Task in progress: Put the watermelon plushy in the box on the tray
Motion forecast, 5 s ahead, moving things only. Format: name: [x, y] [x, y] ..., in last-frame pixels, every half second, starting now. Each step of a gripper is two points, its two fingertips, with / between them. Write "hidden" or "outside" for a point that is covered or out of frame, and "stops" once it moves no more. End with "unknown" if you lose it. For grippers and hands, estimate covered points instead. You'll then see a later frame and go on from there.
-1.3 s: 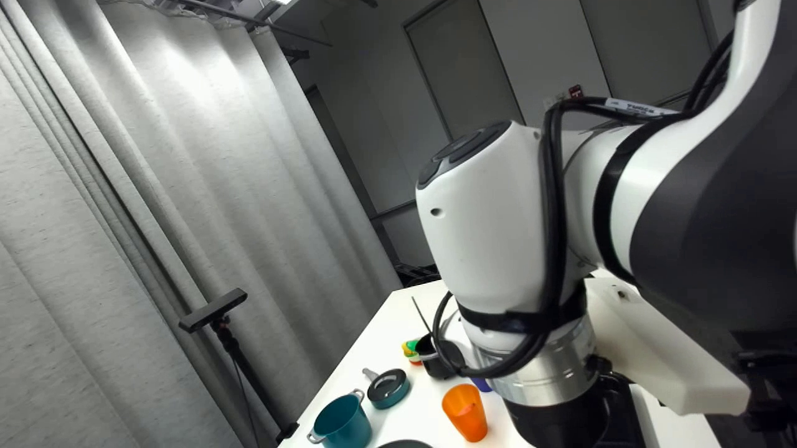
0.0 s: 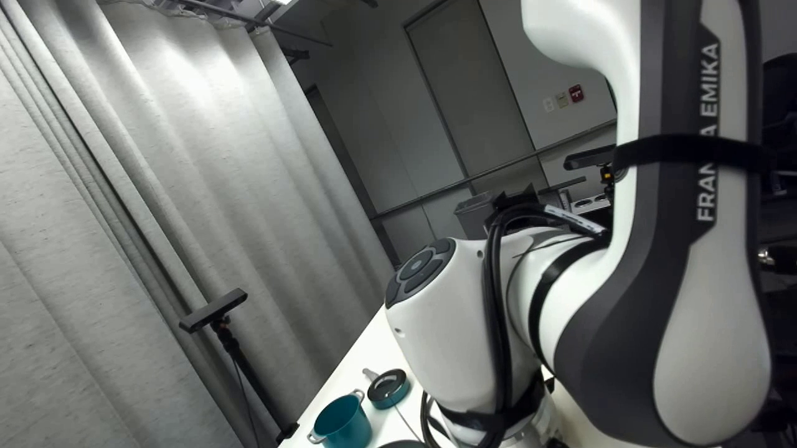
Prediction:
watermelon slice plushy: hidden hidden hidden hidden [498, 447] [490, 412] [494, 379] [513, 365] [540, 370] [558, 381] [570, 421]
black robot gripper: outside outside outside outside outside [491, 411]/[493, 395] [498, 393]/[500, 378] [515, 379]/[517, 365] [542, 384]/[543, 370] [556, 390]/[557, 376] [551, 400]/[560, 390]

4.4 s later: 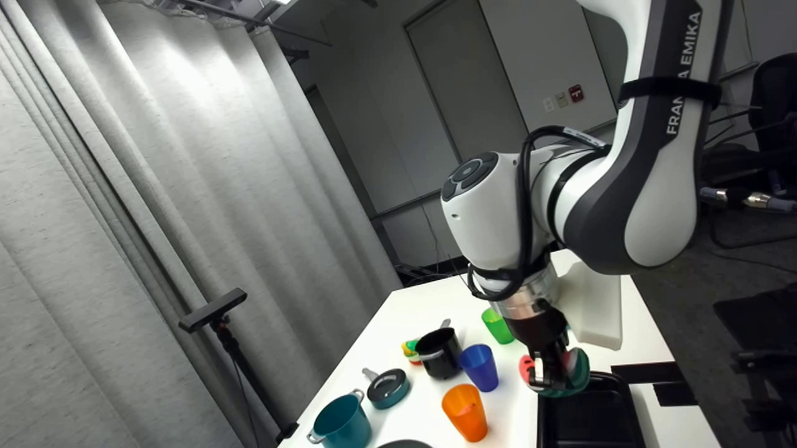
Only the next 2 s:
watermelon slice plushy: [555, 373] [567, 413] [577, 447] stops
black robot gripper: [557, 388]/[557, 373] [552, 398]/[559, 387] [548, 407]/[562, 400] [546, 410]/[561, 403] [545, 423]/[559, 414]

